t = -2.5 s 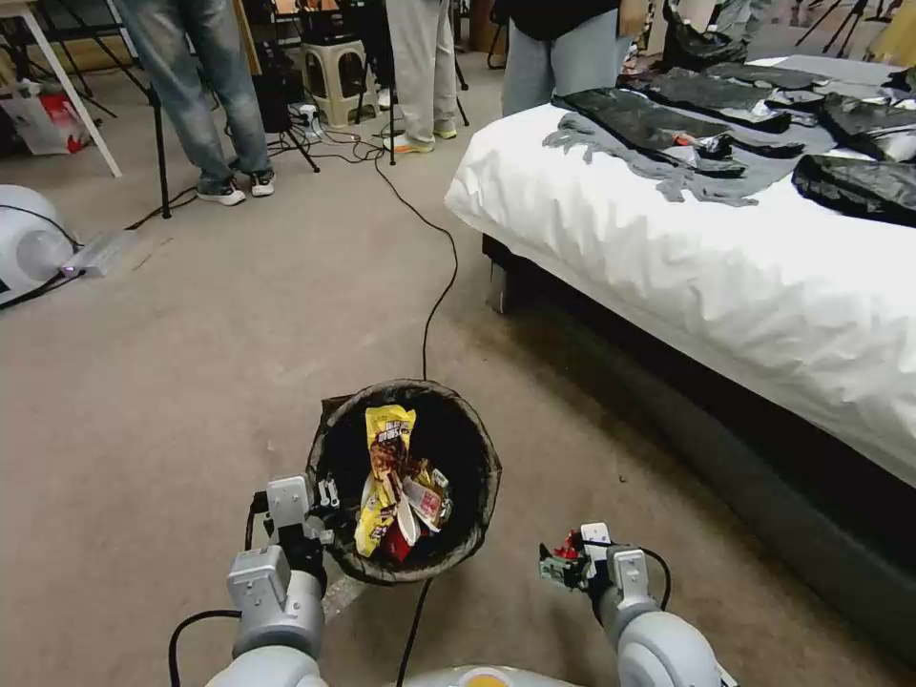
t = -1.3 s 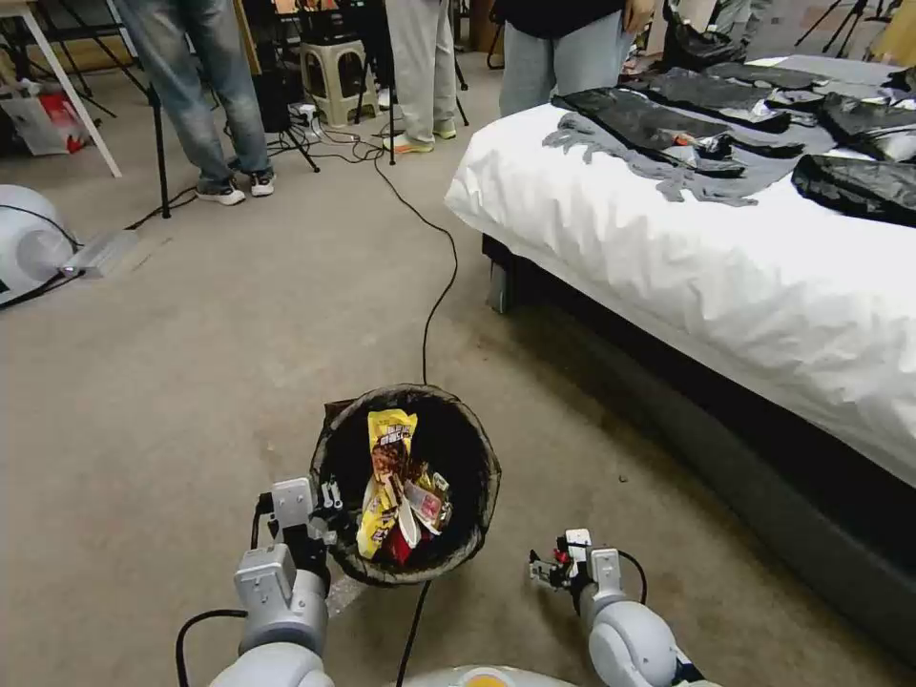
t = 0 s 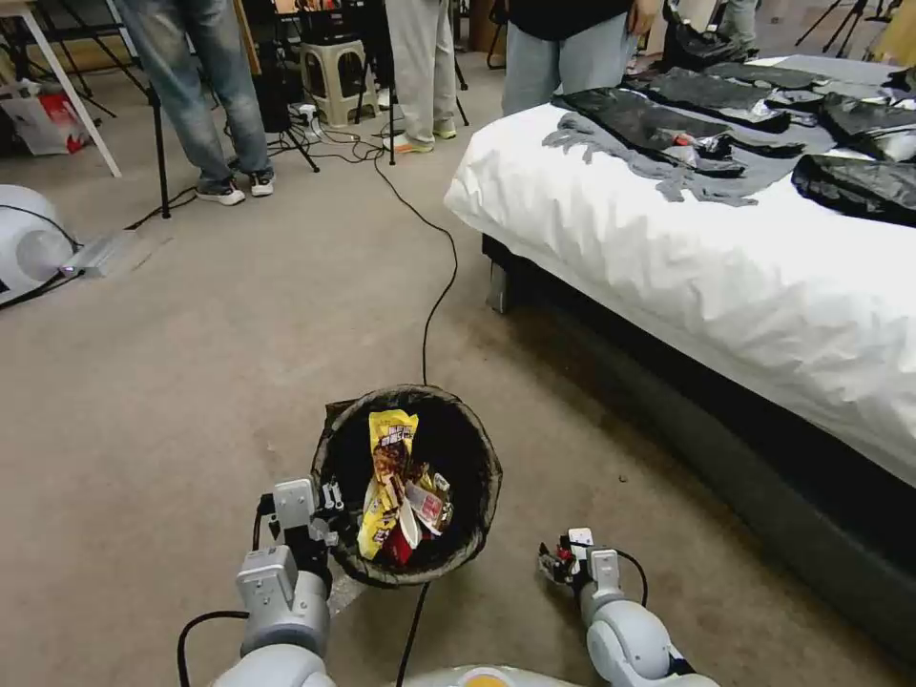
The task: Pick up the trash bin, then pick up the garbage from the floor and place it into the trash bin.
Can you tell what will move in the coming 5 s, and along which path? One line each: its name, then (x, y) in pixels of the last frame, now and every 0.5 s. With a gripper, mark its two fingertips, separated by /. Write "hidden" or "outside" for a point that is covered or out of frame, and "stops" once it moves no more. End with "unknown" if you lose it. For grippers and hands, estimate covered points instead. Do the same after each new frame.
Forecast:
red snack wrapper: (568, 554) hidden hidden hidden hidden hidden (578, 554) (579, 554) (581, 554) (586, 556) (584, 539)
robot's right gripper: (580, 543)/(542, 546) (596, 544)/(557, 546) (584, 540)/(563, 541) (571, 541)/(571, 541) (575, 530)/(575, 530) (580, 526)/(578, 527) (600, 539)/(572, 544) (601, 543)/(564, 549) (602, 557)/(571, 561) (597, 556)/(581, 558) (592, 561)/(592, 561)

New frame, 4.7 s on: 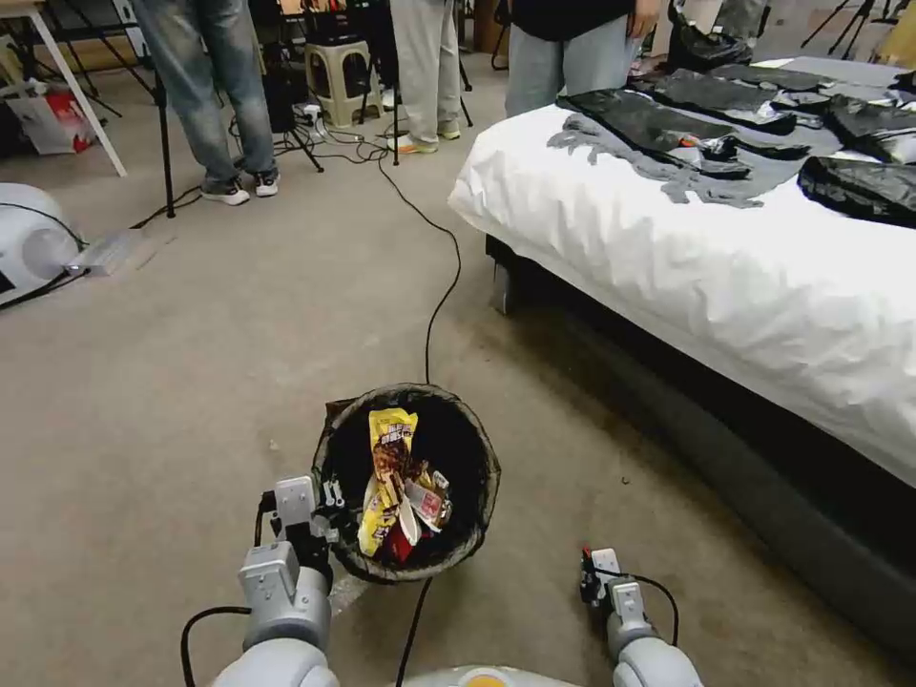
red snack wrapper: (588, 557) (571, 500) (541, 404) (476, 389) (427, 454) (431, 492) (438, 518) stops
robot's right gripper: (593, 560)/(587, 561) (593, 559)/(593, 559) (548, 423)/(547, 423) (452, 370)/(452, 370) (422, 457)/(422, 457) (433, 477)/(427, 486) (448, 454)/(418, 501) (470, 399)/(415, 472) (600, 332)/(517, 359) (622, 374)/(542, 390) (622, 368)/(542, 383)

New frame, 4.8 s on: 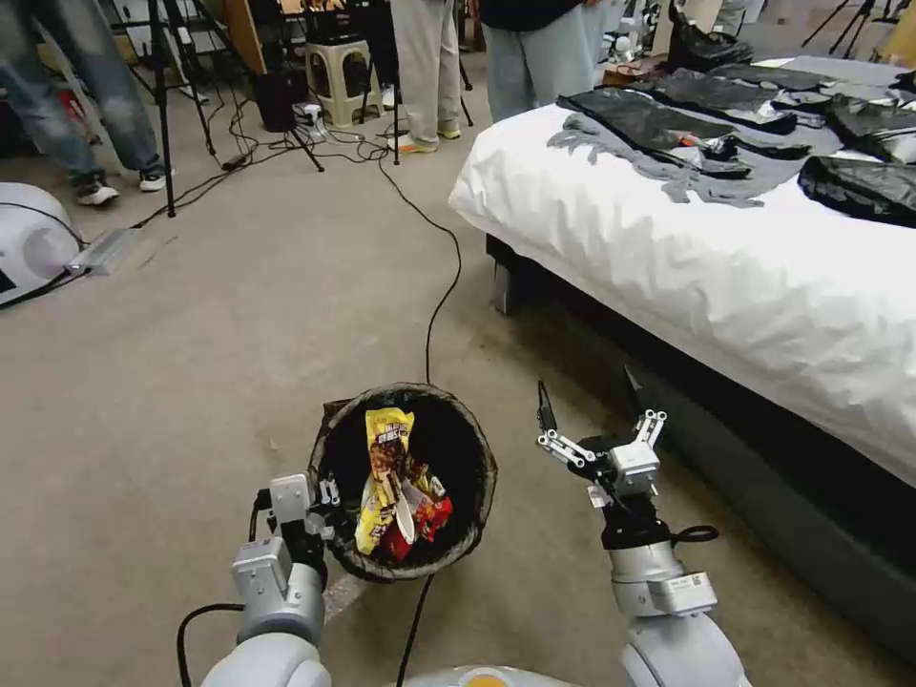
trash bin with black liner: (402, 482) (402, 482) (402, 482) (403, 482) (404, 481) (406, 485) (406, 491) (400, 499) (394, 507) (381, 502) (378, 504)
red snack wrapper: (434, 515) (434, 515) (434, 515) (435, 515) (434, 514) (437, 518) (436, 523) (428, 528) (419, 534) (395, 515) (391, 507)
robot's left gripper: (322, 458)/(322, 457) (322, 458)/(322, 458) (321, 457)/(322, 457) (321, 457)/(322, 457) (322, 456)/(322, 456) (323, 456)/(323, 456) (334, 476)/(334, 476) (327, 493)/(328, 492) (322, 490)/(329, 487) (304, 463)/(343, 447) (285, 450)/(347, 427)
robot's right gripper: (622, 370)/(542, 386) (624, 367)/(544, 382) (625, 366)/(544, 381) (624, 366)/(543, 382) (620, 367)/(540, 383) (618, 367)/(538, 384) (621, 369)/(540, 386) (611, 372)/(532, 392) (601, 379)/(522, 402) (585, 389)/(508, 415) (580, 391)/(504, 418)

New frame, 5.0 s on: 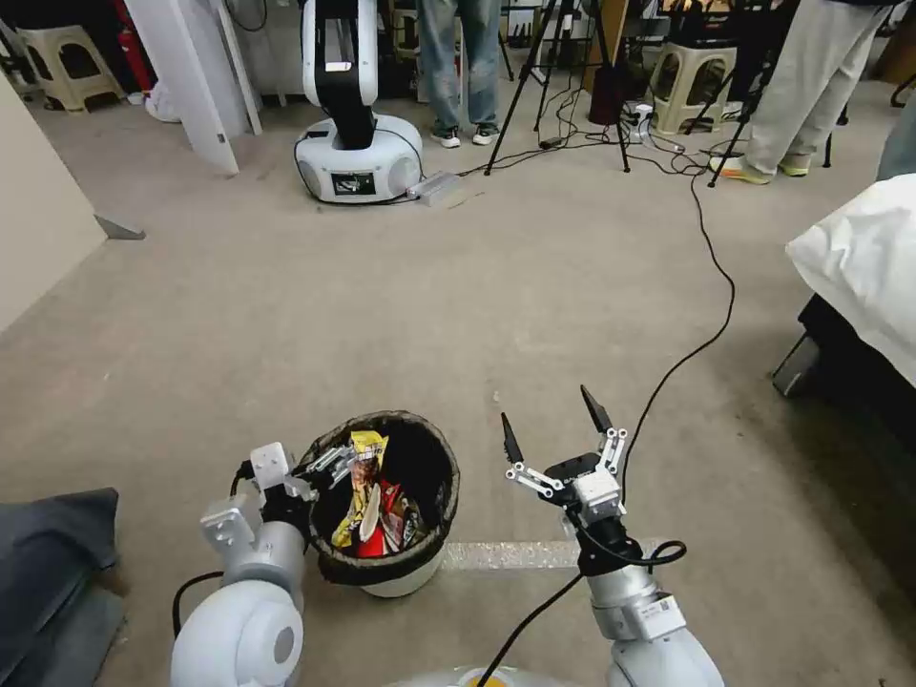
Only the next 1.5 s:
robot's left gripper: (285, 450)/(347, 427) (285, 442)/(358, 438) (288, 456)/(367, 459) (286, 454)/(365, 457)
robot's right gripper: (580, 391)/(504, 418) (610, 381)/(531, 396) (616, 387)/(537, 400) (616, 388)/(537, 401)

